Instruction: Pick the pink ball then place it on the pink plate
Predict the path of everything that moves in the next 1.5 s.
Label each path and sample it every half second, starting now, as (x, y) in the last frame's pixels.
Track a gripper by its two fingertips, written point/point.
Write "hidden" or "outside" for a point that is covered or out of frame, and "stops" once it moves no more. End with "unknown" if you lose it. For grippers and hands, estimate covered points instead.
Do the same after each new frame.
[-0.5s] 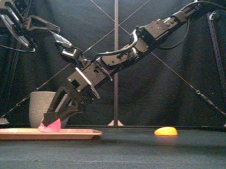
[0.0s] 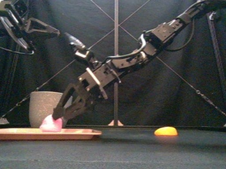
left gripper: (59, 32)/(58, 35) (59, 34)/(57, 36) (58, 36)/(56, 38) (57, 38)/(56, 40)
right gripper: (54, 118)/(56, 121) (108, 82)/(112, 89) (136, 56)/(135, 67) (172, 37)/(165, 49)

